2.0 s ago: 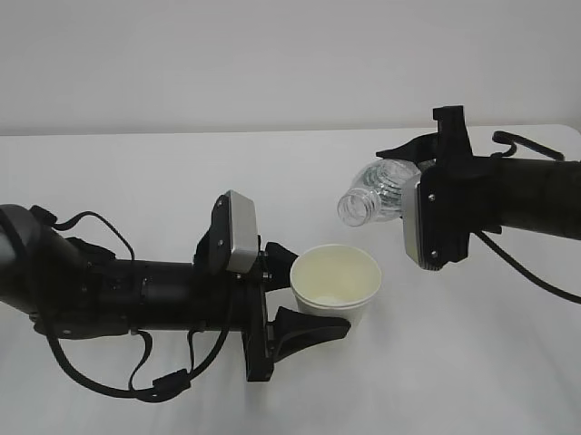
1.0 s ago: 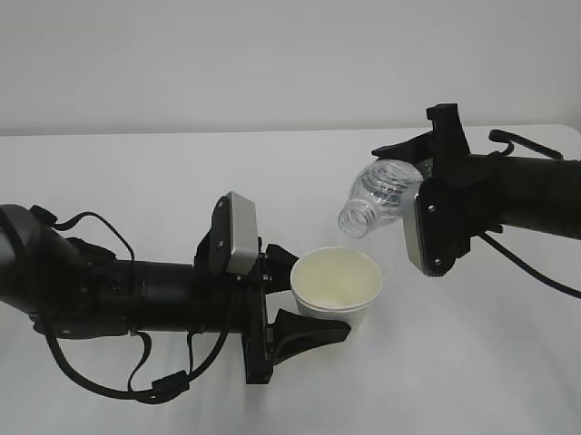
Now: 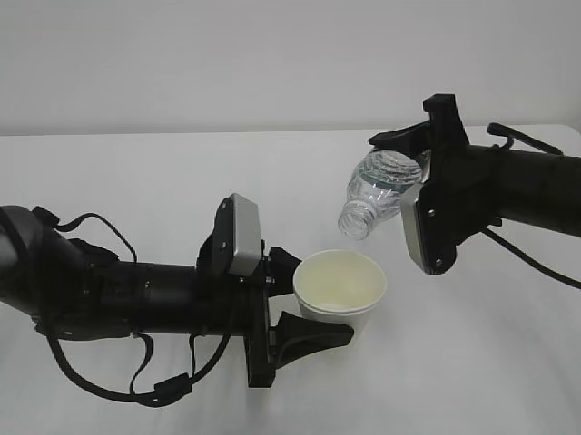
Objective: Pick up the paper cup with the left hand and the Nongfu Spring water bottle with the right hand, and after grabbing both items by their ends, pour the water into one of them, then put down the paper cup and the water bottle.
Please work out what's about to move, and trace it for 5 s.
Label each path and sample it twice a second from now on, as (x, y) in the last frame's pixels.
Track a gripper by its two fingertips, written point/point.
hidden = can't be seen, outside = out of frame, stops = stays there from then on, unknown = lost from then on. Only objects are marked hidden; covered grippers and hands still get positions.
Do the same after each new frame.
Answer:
white paper cup: (339, 296) (340, 293) (342, 290) (342, 290) (341, 286) stops
robot's left gripper: (341, 293)/(352, 335) (346, 286)/(356, 329) (346, 286)/(356, 329) (346, 286)/(356, 329) (345, 282)/(356, 325) (345, 281)/(356, 323) stops
robot's right gripper: (381, 180)/(374, 142) (380, 177)/(373, 139) (378, 173)/(371, 135) stops

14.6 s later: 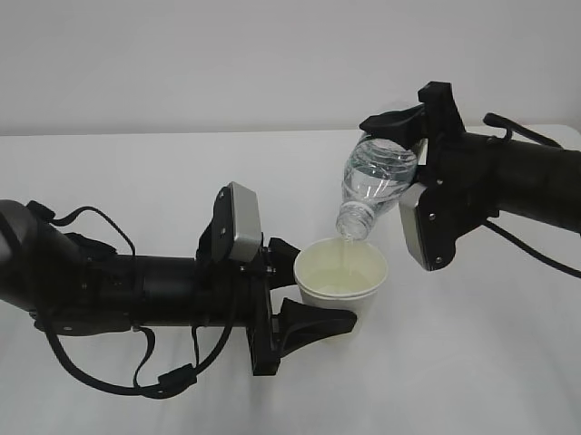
clear plastic water bottle: (381, 169) (381, 169) (381, 169) (381, 169) (381, 169) (381, 169) (381, 169) (381, 169) (381, 166) (379, 158) (377, 150)
robot's right gripper: (374, 163)/(367, 126) (374, 162)/(366, 125) (374, 162)/(366, 125) (374, 162)/(366, 125) (374, 161)/(366, 126) (374, 161)/(366, 126) (374, 161)/(366, 125) (374, 161)/(366, 125) (372, 161)/(366, 123) (364, 158)/(364, 116) (359, 156)/(365, 112)

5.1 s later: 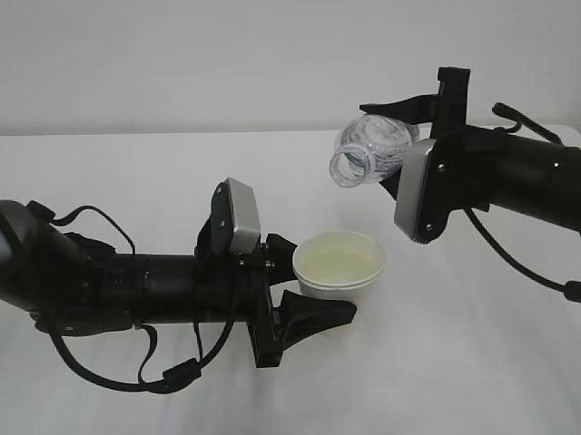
clear plastic water bottle: (377, 149) (378, 135) (384, 117) (390, 105) (395, 99) (403, 94) (427, 85) (452, 75) (473, 69) (487, 68) (500, 67)
robot's right gripper: (359, 156)/(365, 112) (359, 151)/(371, 107) (360, 145)/(379, 103) (362, 138)/(386, 101) (362, 134)/(389, 103) (364, 128)/(393, 102) (386, 113)/(420, 93) (417, 103)/(454, 87) (440, 99)/(480, 83) (454, 98)/(495, 83) (473, 96)/(513, 82)

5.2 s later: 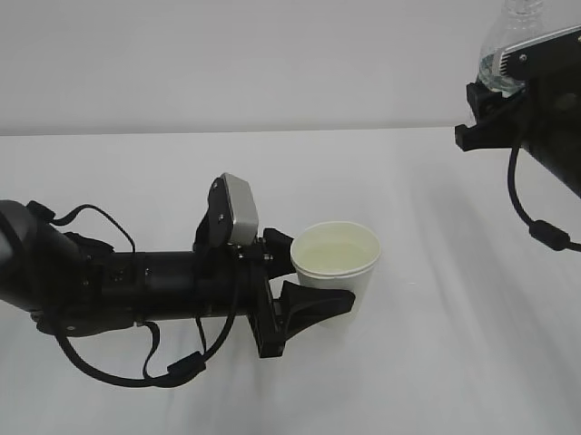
white paper cup: (335, 270) (335, 270) (335, 269) (335, 269) (330, 255) (317, 231) (280, 205) (233, 184) (180, 163) (136, 149) (95, 141)
clear plastic water bottle: (506, 67) (506, 69) (505, 80) (500, 93) stops
robot's left gripper: (338, 267)/(354, 301) (338, 266)/(354, 299) (338, 266)/(354, 299) (338, 265)/(354, 299) (332, 251)/(350, 281) (319, 227)/(341, 253) (284, 203)/(307, 223) (237, 183)/(260, 198) (185, 165)/(210, 176) (139, 153)/(166, 159) (96, 146)/(125, 149)
robot's right gripper: (474, 96)/(513, 82) (474, 95)/(513, 84) (469, 110)/(507, 102) (466, 123)/(503, 117) stops

